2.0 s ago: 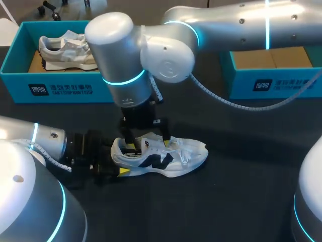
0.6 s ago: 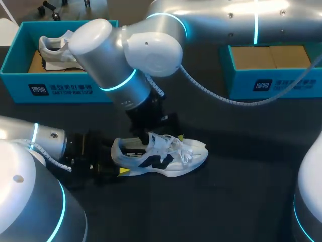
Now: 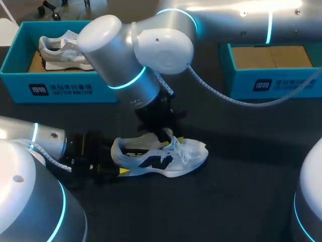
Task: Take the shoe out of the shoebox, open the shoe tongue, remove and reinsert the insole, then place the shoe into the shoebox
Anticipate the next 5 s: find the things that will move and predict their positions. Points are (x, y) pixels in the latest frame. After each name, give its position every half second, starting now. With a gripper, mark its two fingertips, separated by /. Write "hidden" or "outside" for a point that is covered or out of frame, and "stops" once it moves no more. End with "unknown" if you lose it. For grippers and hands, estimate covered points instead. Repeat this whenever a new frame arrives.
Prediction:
robot's right gripper: (173, 145)/(181, 143) (184, 147)/(185, 147) (192, 150)/(194, 149) (193, 150)/(204, 149) (179, 142)/(203, 138) (171, 130)/(195, 123) (157, 122)/(168, 115) (145, 122)/(145, 122) (134, 133)/(134, 133) (137, 144)/(137, 144) (144, 148)/(144, 148)

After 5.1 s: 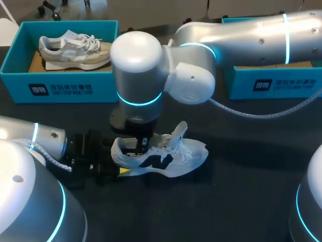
robot's right gripper: (145, 148)/(145, 148) (146, 150)/(146, 150) (146, 150)/(146, 150) (145, 149)/(145, 149) (144, 153)/(145, 149) (145, 157)/(146, 146) (144, 158)/(144, 153) (144, 158)/(144, 157) (147, 162)/(147, 161) (151, 157)/(151, 157) (154, 153)/(154, 153)

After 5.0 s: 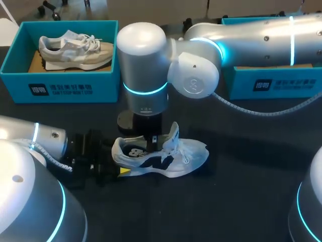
black insole: (161, 156) (161, 153) (160, 150) (157, 147) (151, 147) stops
robot's right gripper: (154, 153)/(154, 153) (157, 148)/(157, 148) (156, 141)/(156, 141) (151, 133)/(151, 133) (142, 135)/(142, 134) (143, 135)/(137, 120) (140, 134)/(136, 116) (140, 135)/(138, 118) (138, 140)/(140, 128) (137, 143)/(137, 137) (135, 139)/(135, 138)

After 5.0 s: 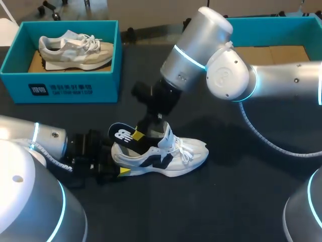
black insole: (149, 147) (144, 133) (139, 120) (136, 110) (135, 108) (135, 94) (142, 68) (148, 51) (149, 48) (151, 44) (156, 38)
robot's right gripper: (135, 139)/(135, 138) (130, 125)/(130, 124) (124, 103)/(124, 102) (121, 89)/(121, 89) (121, 88)/(121, 88) (120, 77)/(120, 77) (132, 49)/(132, 49) (144, 32)/(144, 32) (144, 28)/(144, 27) (146, 22)/(146, 22) (151, 10)/(151, 10)

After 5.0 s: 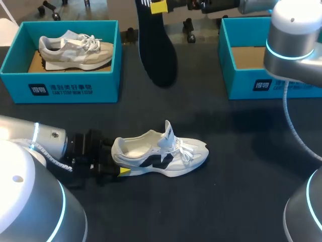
black insole: (156, 38) (159, 41) (159, 48) (161, 54) (164, 55) (175, 63) (186, 80) (193, 94) (197, 100) (200, 104) (201, 104)
robot's right gripper: (151, 10)/(151, 10) (155, 7)/(155, 7) (152, 10)/(152, 10) (155, 20)/(155, 20) (156, 21)/(156, 21) (174, 30)/(174, 30) (182, 50)/(182, 51) (191, 64)/(191, 64) (198, 71)/(198, 71) stops

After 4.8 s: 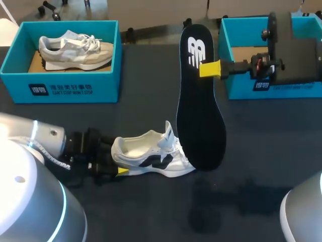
robot's left gripper: (126, 148)/(127, 170) (121, 144)/(120, 167) (116, 142)/(113, 165) (110, 134)/(107, 157) (108, 133)/(105, 157) (108, 133)/(107, 157) (112, 132)/(111, 154) (118, 132)/(118, 156) (119, 133)/(120, 158) (123, 129)/(124, 154) (134, 124)/(135, 147)

